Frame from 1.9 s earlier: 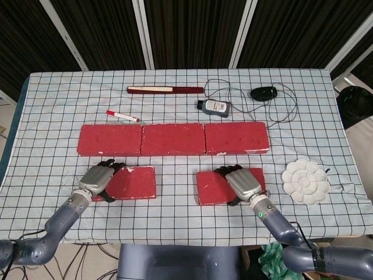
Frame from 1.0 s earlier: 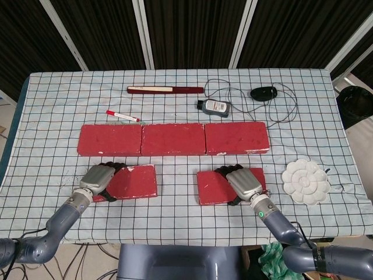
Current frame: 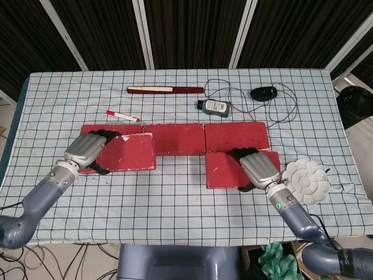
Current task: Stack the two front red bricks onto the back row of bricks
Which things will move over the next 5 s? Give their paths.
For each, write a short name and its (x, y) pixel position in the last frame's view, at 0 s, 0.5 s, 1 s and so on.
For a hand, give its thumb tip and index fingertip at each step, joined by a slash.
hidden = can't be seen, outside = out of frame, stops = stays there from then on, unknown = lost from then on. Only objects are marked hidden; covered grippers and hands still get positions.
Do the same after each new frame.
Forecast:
red brick: (118, 153) (122, 130) (136, 126) (133, 130) (132, 133) (133, 135) (131, 133) (133, 134) (134, 134) stops
red brick: (243, 170) (237, 142) (210, 132) (206, 134) (206, 133) (207, 132) (207, 132) (206, 134) stops
left robot hand: (109, 172)/(121, 135) (112, 146)/(127, 111) (127, 141)/(139, 109) (124, 145)/(138, 114) (124, 148)/(137, 117) (124, 149)/(138, 119) (123, 147)/(136, 117) (125, 148)/(138, 118) (126, 148)/(139, 118) (128, 148)/(141, 118) (129, 148)/(142, 118)
right robot hand: (238, 189)/(226, 153) (231, 161)/(220, 126) (205, 148)/(192, 117) (201, 148)/(190, 118) (201, 146)/(190, 117) (201, 145)/(191, 116) (201, 146)/(191, 116) (200, 147)/(190, 117) stops

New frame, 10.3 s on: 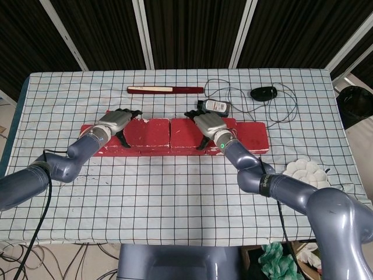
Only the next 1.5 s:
left robot hand: (130, 147)/(142, 113) (124, 143)/(136, 107) (102, 146)/(112, 106) (82, 156)/(91, 114)
right robot hand: (196, 148)/(184, 114) (199, 143)/(188, 106) (230, 143)/(223, 102) (265, 149)/(261, 107)

